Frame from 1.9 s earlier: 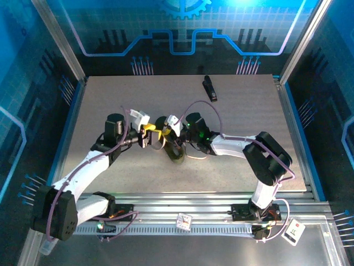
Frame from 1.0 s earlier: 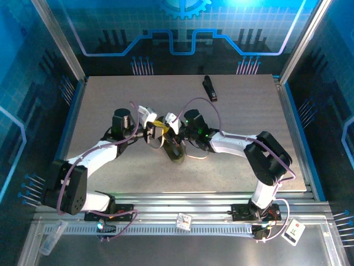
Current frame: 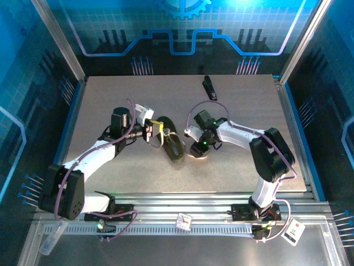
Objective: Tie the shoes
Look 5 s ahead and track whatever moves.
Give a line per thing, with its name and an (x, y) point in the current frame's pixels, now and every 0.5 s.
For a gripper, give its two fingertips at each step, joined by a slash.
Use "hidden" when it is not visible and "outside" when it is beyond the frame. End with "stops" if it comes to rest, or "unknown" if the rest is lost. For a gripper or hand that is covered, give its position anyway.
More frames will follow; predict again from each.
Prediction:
white shoelace: (174, 141) (174, 141) (175, 141) (175, 140) (169, 132) (158, 132) stops
robot's left gripper: (162, 125)/(162, 125) (162, 124)/(162, 124) (162, 125)/(162, 125) (162, 123)/(162, 123) (164, 128)/(164, 128) (163, 131)/(163, 131) (161, 120)/(161, 120) (162, 119)/(162, 119) (163, 119)/(163, 119) (142, 116)/(147, 114) (153, 140)/(155, 139)
robot's right gripper: (194, 153)/(200, 146) (199, 159)/(206, 152) (204, 152)/(214, 149) (208, 152)/(208, 152) (174, 89)/(174, 89) (147, 115)/(155, 111) (174, 127)/(180, 118) (164, 131)/(167, 121) (159, 125)/(159, 125) (158, 130)/(158, 130) (161, 129)/(161, 129)

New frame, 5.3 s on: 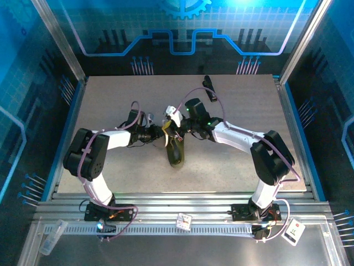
white shoelace: (159, 132) (159, 132) (159, 131) (159, 131) (158, 131) (161, 133) (171, 139) (179, 144) stops
robot's left gripper: (161, 135)/(164, 134) (144, 118)/(152, 120) (137, 131)/(145, 135) (135, 128)/(143, 133) (137, 130)/(141, 133) (137, 125)/(137, 125) (175, 151)/(175, 151) (195, 146)/(201, 147) (163, 126)/(170, 126) (161, 123)/(167, 121) (169, 125)/(170, 124)
robot's right gripper: (163, 129)/(163, 129) (165, 131)/(165, 131) (166, 132)/(166, 132) (166, 132)/(166, 131) (168, 133)/(168, 133) (167, 128)/(167, 128) (171, 124)/(171, 124) (172, 124)/(172, 124) (171, 126)/(171, 126) (167, 132)/(167, 132) (167, 133)/(167, 133)

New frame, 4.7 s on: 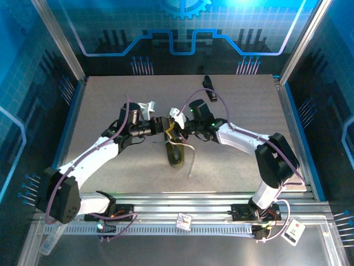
robot's left gripper: (165, 125)/(171, 123) (169, 125)/(169, 125) (164, 124)/(164, 124) (162, 124)/(162, 124) (162, 124)/(162, 124) (159, 124)/(159, 124) (156, 124)/(156, 124) (155, 126)/(155, 126) (154, 129)/(154, 129) stops
robot's right gripper: (167, 132)/(167, 132) (168, 134)/(169, 132) (178, 133)/(181, 126) (183, 145)/(186, 138) (181, 147)/(184, 142) (189, 146)/(189, 146) (195, 146)/(195, 146) (192, 142)/(192, 142) (185, 146)/(188, 141) (174, 132)/(178, 129) (171, 133)/(176, 130)

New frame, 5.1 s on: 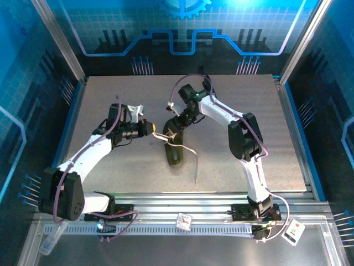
robot's left gripper: (154, 128)/(154, 128) (155, 124)/(155, 124) (156, 123)/(156, 123) (151, 123)/(156, 123) (165, 126)/(170, 138) (168, 133)/(171, 146) (170, 134)/(172, 142) (169, 133)/(172, 141) (170, 130)/(172, 135) (169, 130)/(172, 139) (169, 132)/(173, 144)
robot's right gripper: (171, 132)/(175, 130) (177, 136)/(177, 136) (178, 133)/(178, 133) (178, 132)/(178, 132) (177, 132)/(177, 132) (177, 132)/(177, 132) (177, 132)/(177, 132) (177, 134)/(177, 134) stops

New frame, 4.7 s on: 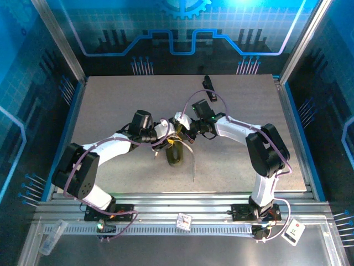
robot's left gripper: (169, 131)/(172, 141) (170, 132)/(173, 142) (170, 133)/(173, 140) (171, 133)/(172, 137) (170, 130)/(172, 133) stops
robot's right gripper: (177, 135)/(177, 135) (177, 135)/(177, 135) (177, 135)/(177, 135) (177, 135)/(177, 135) (177, 134)/(177, 134) (176, 134)/(176, 134) (179, 128)/(181, 125) (178, 128)/(180, 127) (177, 130)/(178, 129) (175, 133)/(176, 132) (174, 134)/(175, 134)

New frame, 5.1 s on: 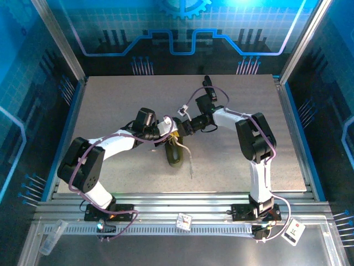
robot's left gripper: (172, 134)/(172, 134) (172, 134)/(172, 134) (172, 132)/(173, 135) (156, 122)/(161, 131) (157, 134)/(160, 145) (162, 134)/(163, 137) (166, 136)/(166, 136) (172, 149)/(172, 149) (179, 149)/(179, 149) (181, 148)/(181, 148) (185, 148)/(185, 148)
robot's right gripper: (174, 134)/(175, 134) (174, 134)/(175, 134) (177, 132)/(177, 132) (177, 133)/(177, 133) (177, 133)/(177, 133) (178, 132)/(178, 132) (176, 127)/(176, 127) (169, 123)/(169, 123) (161, 123)/(161, 123) (159, 122)/(159, 122) (156, 122)/(156, 122)

